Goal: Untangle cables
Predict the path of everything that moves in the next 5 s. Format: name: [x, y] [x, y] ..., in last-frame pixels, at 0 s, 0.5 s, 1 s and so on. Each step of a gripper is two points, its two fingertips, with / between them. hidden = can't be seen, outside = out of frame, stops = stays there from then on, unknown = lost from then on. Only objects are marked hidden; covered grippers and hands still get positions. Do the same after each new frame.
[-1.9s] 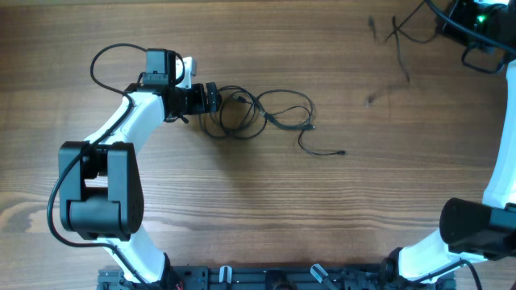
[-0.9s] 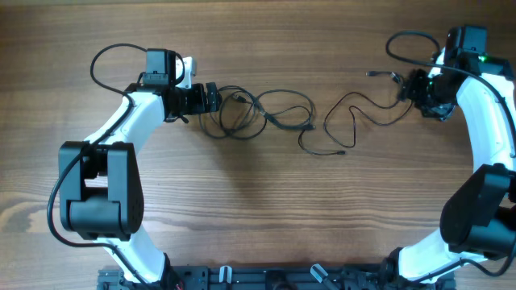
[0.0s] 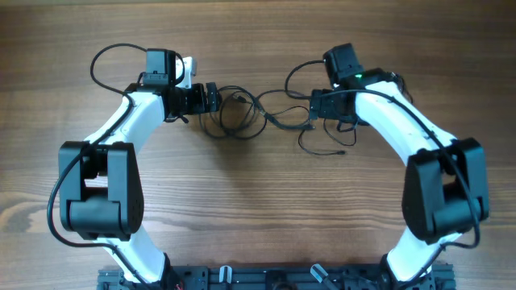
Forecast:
thin black cable: [369, 110] [371, 111] [389, 115] [438, 132] [502, 157] [481, 160] [461, 163] [464, 168] stops
robot's right gripper: [317, 111]/[354, 115] [321, 114]/[352, 115] [368, 122]/[368, 122] [486, 65]/[486, 65] outside [486, 82]/[486, 82] [469, 122]/[469, 122] [452, 123]/[481, 146] [442, 101]/[446, 104] [449, 136]/[450, 136] [438, 140]/[440, 142]

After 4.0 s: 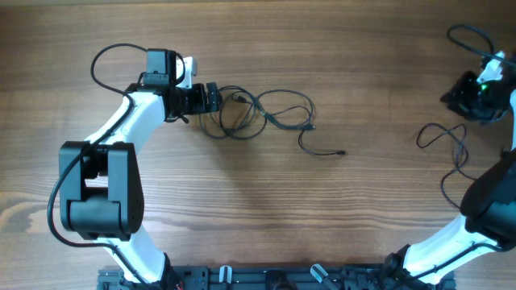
robot's left gripper: [190, 104]/[221, 100] [190, 104]/[222, 99] [190, 104]/[222, 99] [190, 103]/[222, 99] [192, 102]/[220, 99] [198, 101]/[213, 99] [198, 101]/[214, 99] [197, 101]/[214, 99] [197, 101]/[215, 99] [197, 101]/[214, 99] [198, 102]/[208, 101]
robot's right gripper: [442, 101]/[446, 104] [449, 136]/[450, 136] [438, 140]/[440, 142] [417, 97]/[425, 104] [350, 94]/[362, 101] [288, 99]/[304, 101] [283, 99]/[305, 100] [289, 106]/[309, 103] [293, 119]/[309, 112] [300, 113]/[302, 112] [300, 113]/[302, 113]

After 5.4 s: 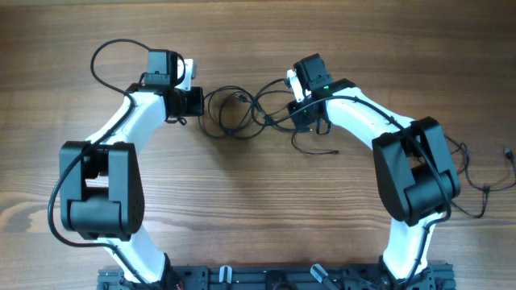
thick black cable: [250, 114] [250, 114] [249, 114] [232, 102] [223, 101] [221, 107] [220, 112] [224, 114] [227, 108] stops
black cable with silver USB plug: [276, 119] [275, 119] [274, 119] [260, 105] [254, 101] [255, 106] [258, 110] [270, 110] [275, 93] [275, 65] [273, 82]
robot's left gripper: [194, 104]/[202, 103] [191, 108]/[200, 108] [189, 111]/[205, 110] [180, 102]/[180, 102] [176, 101]/[176, 101] [169, 103]/[169, 103] [142, 108]/[142, 108] stops
robot's right gripper: [300, 113]/[302, 113] [300, 113]/[301, 112] [300, 113]/[301, 112] [285, 90]/[286, 90] [272, 58]/[272, 58] [280, 70]/[281, 70] [310, 79]/[311, 79] [335, 82]/[335, 82] [342, 39]/[343, 39] outside [328, 30]/[328, 30]

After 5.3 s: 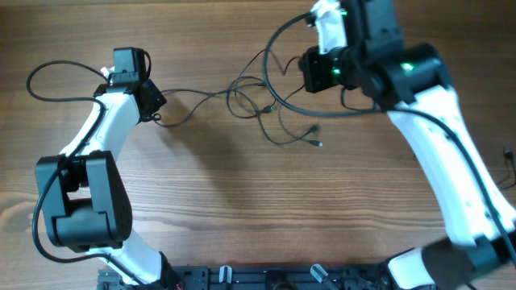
thick black cable: [229, 111] [231, 113] [231, 113] [231, 113] [231, 113] [231, 113] [231, 113] [231, 113] [231, 112] [265, 117] [296, 121]
black cable with silver USB plug: [271, 97] [268, 106] [269, 110] [269, 110] [269, 110] [269, 111] [269, 112] [268, 114] [274, 108] [273, 92] [275, 80]
robot's left gripper: [145, 106]/[146, 106] [149, 104]/[152, 102] [152, 105]/[162, 98] [152, 105]/[163, 97] [152, 105]/[164, 97] [153, 105]/[165, 97] [153, 105]/[165, 97] [153, 105]/[165, 96] [152, 105]/[165, 96] [152, 105]/[166, 95] [159, 104]/[185, 87]
robot's right gripper: [298, 67]/[298, 67] [282, 83]/[283, 83] [276, 88]/[291, 86] [260, 93]/[273, 92] [269, 101]/[277, 104] [268, 102]/[275, 105] [271, 101]/[275, 103] [277, 107]/[277, 107] [279, 70]/[279, 70] outside outside

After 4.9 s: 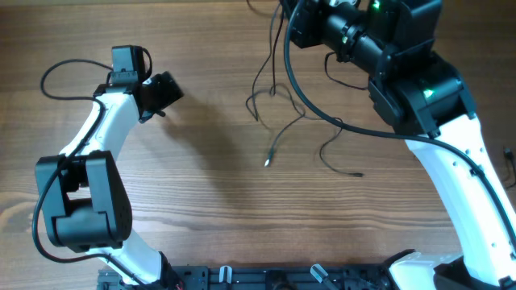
thick black cable: [297, 121] [290, 119] [284, 118] [284, 118] [284, 118] [282, 118] [281, 118] [266, 116] [242, 112] [219, 110] [211, 109]
black cable with silver USB plug: [272, 79] [291, 86] [310, 93] [310, 94] [310, 94] [308, 91] [306, 88] [298, 79] [287, 66] [282, 55] [300, 68]
robot's left gripper: [153, 106]/[177, 90] [206, 94]/[223, 89] [247, 103]/[258, 96] [246, 112]/[263, 92] [249, 119]/[260, 104] [258, 130]/[266, 112] [263, 124]/[266, 119] [230, 107]/[230, 107] [198, 104]/[198, 104] [159, 110]/[159, 110] [147, 114]/[148, 113]
robot's right gripper: outside outside outside outside outside outside outside [272, 1]/[272, 1] outside outside outside

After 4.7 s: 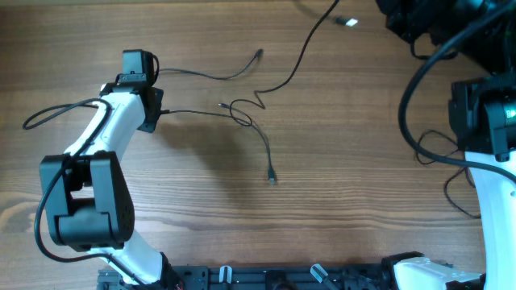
black cable with silver USB plug: [290, 55] [308, 79] [314, 111] [316, 129] [316, 130] [316, 131] [314, 130] [310, 126] [306, 122] [316, 129] [332, 140]
robot's left gripper: [147, 114]/[147, 113] [148, 115]/[148, 113] [148, 115]/[148, 112] [149, 117]/[152, 108] [150, 118]/[153, 107] stops
robot's right gripper: outside outside [346, 66]/[346, 66] [347, 88]/[347, 88] [329, 83]/[365, 95] [283, 107]/[315, 102] [255, 141]/[269, 125] [259, 137]/[259, 137] [242, 122]/[242, 122] [297, 87]/[297, 87] [337, 99]/[337, 99]

